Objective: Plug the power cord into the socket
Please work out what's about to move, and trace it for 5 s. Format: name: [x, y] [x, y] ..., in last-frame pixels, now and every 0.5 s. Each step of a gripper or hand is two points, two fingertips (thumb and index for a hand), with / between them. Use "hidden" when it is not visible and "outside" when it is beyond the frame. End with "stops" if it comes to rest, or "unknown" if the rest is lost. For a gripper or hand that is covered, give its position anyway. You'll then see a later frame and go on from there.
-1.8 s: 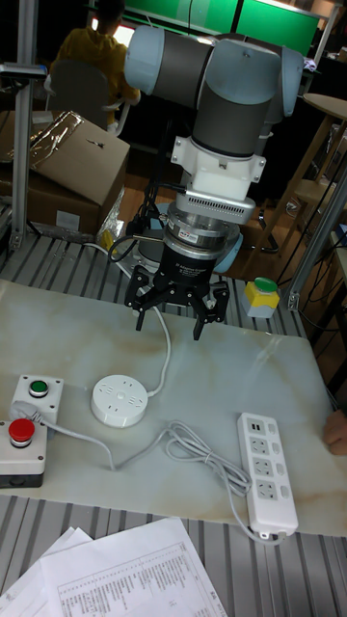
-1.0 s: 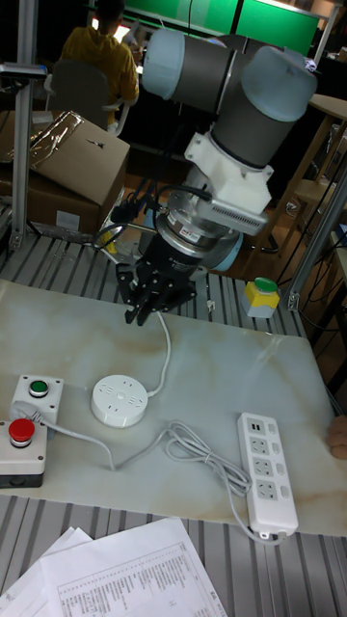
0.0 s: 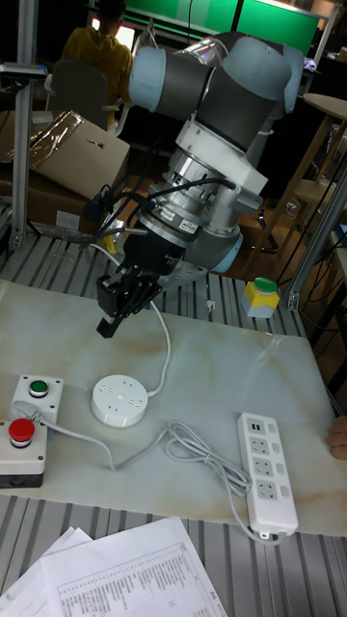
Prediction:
black robot gripper: [104, 335]/[108, 335] [114, 326]/[118, 327] [123, 318]/[127, 319] [113, 326]/[117, 326] [103, 334]/[107, 334] [78, 349]/[82, 349] [73, 353]/[77, 353] [48, 369]/[52, 368] [16, 390]/[22, 387] [13, 399]/[25, 392] [10, 408]/[27, 396]

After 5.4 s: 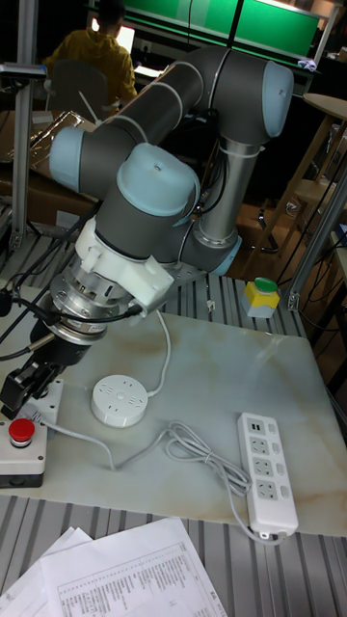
grey power cord plug: [25, 410] [25, 410] [25, 410] [25, 410] [25, 410] [25, 410] [26, 411] [26, 411] [26, 411] [26, 412] [33, 410]
black robot gripper: [8, 416]/[29, 400] [8, 418]/[30, 402] [9, 419]/[31, 403] [9, 420]/[31, 403] [9, 418]/[30, 402] [8, 416]/[29, 401] [9, 416]/[29, 402] [11, 416]/[28, 404] [13, 417]/[28, 406] [15, 417]/[28, 406] [22, 414]/[36, 404]

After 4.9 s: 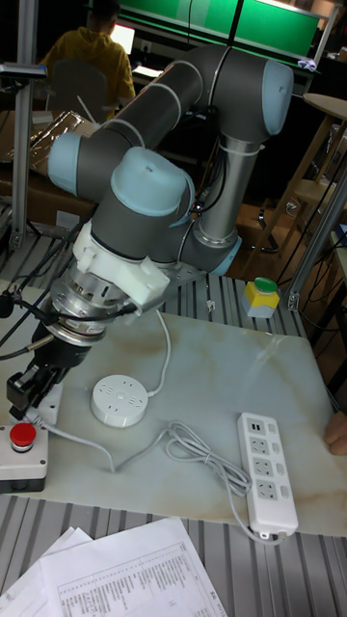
grey power cord plug: [27, 413] [58, 399] [83, 388] [104, 389] [119, 389] [114, 389] [106, 391] [93, 395] [80, 398] [79, 398] [95, 392]
round white power socket: [119, 401] [119, 401] [119, 401] [119, 401] [119, 401] [119, 401] [118, 400] [114, 399] [111, 397] [108, 397] [105, 397]
black robot gripper: [16, 417]/[29, 407] [47, 402]/[65, 394] [72, 389]/[93, 384] [93, 389]/[114, 387] [110, 388]/[131, 390] [105, 389]/[126, 389] [97, 391]/[117, 390] [83, 394]/[103, 393] [69, 398]/[90, 395] [68, 398]/[88, 394] [84, 392]/[104, 389]
hand on the right: [333, 451]/[326, 438] [333, 451]/[326, 438] [333, 451]/[326, 438] [333, 451]/[326, 438] [326, 444]/[318, 430] [292, 407]/[278, 395] [262, 387]/[244, 377] [241, 394]/[220, 386] [219, 400]/[196, 396] [207, 405]/[186, 403] [208, 408]/[197, 406]

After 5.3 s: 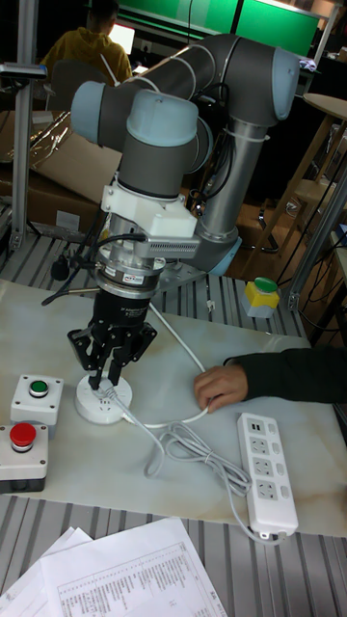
grey power cord plug: [105, 388] [104, 393] [103, 397] [102, 402] [102, 400] [97, 396] [93, 393] [96, 396] [98, 398] [100, 400] [100, 400]
black robot gripper: [94, 389]/[113, 385] [94, 393]/[114, 391] [94, 397]/[114, 396] [93, 401]/[114, 402] [93, 398]/[114, 400] [89, 393]/[109, 396] [85, 391]/[105, 394] [88, 393]/[107, 397] [90, 395]/[109, 400] [92, 397]/[111, 402] [93, 397]/[112, 403]
hand on the right: [209, 410]/[203, 408] [209, 414]/[203, 412] [209, 418]/[202, 415] [209, 422]/[202, 419] stops

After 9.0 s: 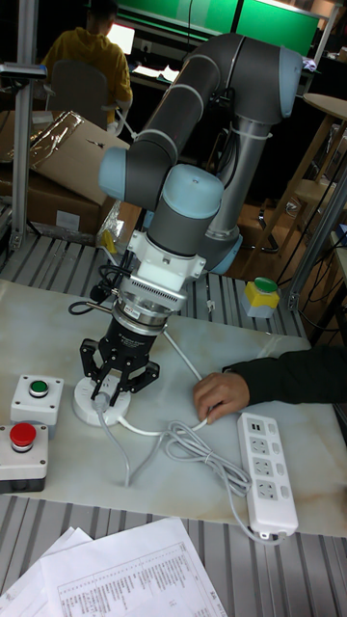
black robot gripper: [93, 399]/[111, 406] [93, 400]/[113, 406] [92, 401]/[114, 407] [92, 402]/[115, 408] [93, 402]/[118, 409] [91, 402]/[116, 408] [90, 402]/[115, 407] [89, 402]/[113, 406] [91, 403]/[112, 406] [93, 403]/[110, 405] [93, 406]/[109, 408]
hand on the left: outside outside outside outside outside outside outside [113, 427]/[103, 433] [113, 426]/[103, 432] [113, 425]/[103, 431] [202, 404]/[194, 407]

